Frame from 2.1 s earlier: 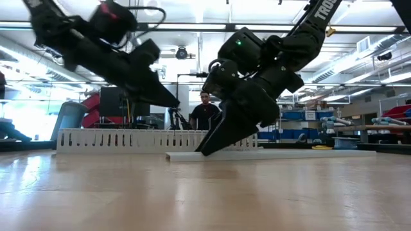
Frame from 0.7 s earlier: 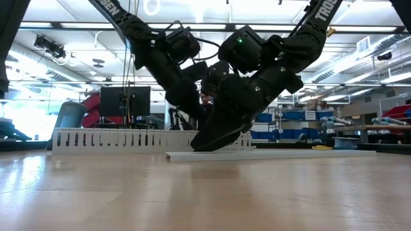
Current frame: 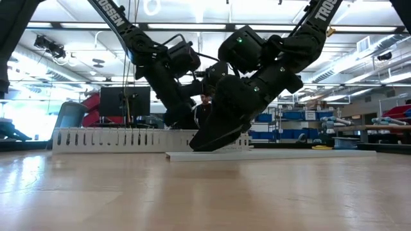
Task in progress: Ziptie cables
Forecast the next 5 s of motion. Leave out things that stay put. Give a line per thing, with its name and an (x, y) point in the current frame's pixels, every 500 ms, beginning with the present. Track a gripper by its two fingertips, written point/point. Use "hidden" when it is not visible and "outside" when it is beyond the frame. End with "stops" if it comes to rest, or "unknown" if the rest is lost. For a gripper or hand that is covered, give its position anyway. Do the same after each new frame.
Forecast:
white slotted cable duct: (151, 141) (141, 141) stops
long white duct cover: (271, 155) (271, 155) (271, 155) (271, 155) (279, 154) (290, 154) (300, 154) stops
robot's left gripper: (201, 138)/(201, 139) (181, 140)/(181, 141) (168, 140)/(167, 140) (178, 135)/(176, 137) (175, 137)/(171, 139) (183, 133)/(179, 135) (198, 105)/(196, 107) (206, 98)/(203, 98) (219, 103)/(213, 101) (217, 123)/(212, 120) (217, 125)/(213, 126)
robot's right gripper: (199, 154)/(201, 159) (197, 153)/(201, 159) (197, 152)/(201, 159) (198, 153)/(201, 159) (198, 153)/(201, 159) (240, 153)/(240, 153) (275, 137)/(275, 129) (299, 130)/(304, 121) (302, 120)/(309, 116) stops

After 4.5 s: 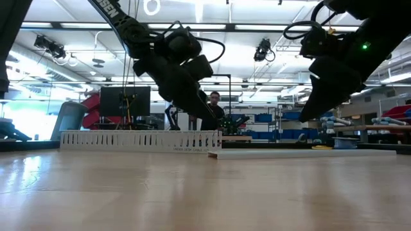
white slotted cable duct: (141, 141) (141, 141) (140, 141) (139, 141) (138, 141) (137, 141) (136, 141) (134, 141) stops
robot's left gripper: (217, 123)/(212, 120) (217, 125)/(213, 126) (213, 140)/(210, 142) (215, 139)/(211, 141) (215, 139)/(211, 142) (213, 140)/(210, 142) (210, 141)/(206, 142) stops
robot's right gripper: (301, 119)/(309, 116) (300, 119)/(308, 116) (298, 117)/(306, 115) (297, 117)/(305, 115) (296, 116)/(305, 114) (270, 107)/(280, 107) (239, 121)/(238, 121) (230, 152)/(222, 151) (234, 148)/(222, 148) (241, 156)/(228, 153) (238, 155)/(230, 154)

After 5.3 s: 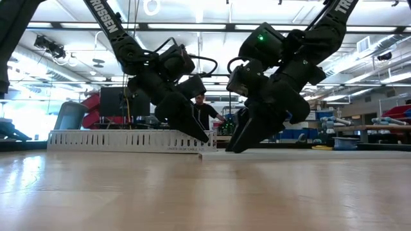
long white duct cover: (308, 155) (310, 155) (310, 155) (310, 155) (310, 155) (312, 147) (313, 138) (312, 140) stops
robot's right gripper: (237, 153)/(230, 153) (235, 143)/(224, 147) (235, 157)/(225, 154) (234, 158)/(227, 155) (234, 157)/(227, 155) (232, 137)/(227, 137) (233, 128)/(232, 125) (228, 130)/(229, 130) stops

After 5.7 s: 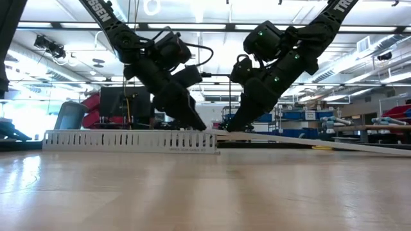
robot's left gripper: (205, 129)/(202, 129) (194, 137)/(190, 138) (193, 139)/(189, 140) (193, 139)/(189, 139) (193, 138)/(189, 139) (193, 138)/(190, 139) (193, 138)/(190, 139) (193, 138)/(190, 139) (193, 138)/(190, 139) (194, 137)/(191, 138) (194, 136)/(193, 138)
robot's right gripper: (227, 129)/(228, 129) (227, 129)/(228, 129) (226, 126)/(226, 127) (223, 124)/(224, 124) (228, 126)/(228, 126) (219, 124)/(219, 124) (202, 124)/(202, 124) (202, 121)/(202, 121) (202, 118)/(202, 118) stops

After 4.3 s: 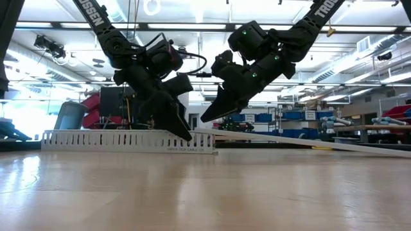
robot's left gripper: (193, 139)/(189, 140) (196, 135)/(194, 137) (196, 135)/(195, 136) (192, 136)/(193, 136) (190, 125)/(188, 123) (189, 127)/(187, 126) (191, 124)/(190, 124) (193, 126)/(191, 125) (194, 126)/(193, 125) stops
robot's right gripper: (202, 118)/(202, 118) (201, 117)/(201, 117) (201, 117)/(201, 117) (209, 105)/(209, 105) (220, 111)/(220, 111) (233, 110)/(233, 110) (246, 105)/(246, 105) (241, 103)/(242, 107) (240, 102)/(243, 109) (230, 124)/(236, 126) (233, 130)/(236, 132)

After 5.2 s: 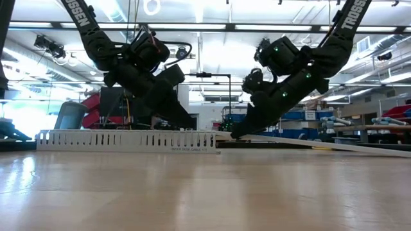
long white duct cover: (308, 142) (308, 142) (305, 138) (302, 133) (302, 130) (303, 130) (307, 131) (313, 133) (313, 136) (308, 139) (305, 141)
robot's left gripper: (194, 126)/(194, 124) (194, 126)/(194, 124) (196, 124)/(197, 121) (193, 126)/(194, 125) (201, 131)/(203, 129) (202, 132)/(202, 133) (206, 135)/(206, 136) stops
robot's right gripper: (231, 134)/(234, 136) (231, 135)/(234, 135) (231, 134)/(234, 135) (227, 123)/(229, 124) (229, 109)/(232, 112) (229, 109)/(232, 112) (231, 112)/(234, 115) (237, 118)/(237, 122) (240, 122)/(239, 125) (230, 122)/(229, 125) (234, 133)/(233, 135)

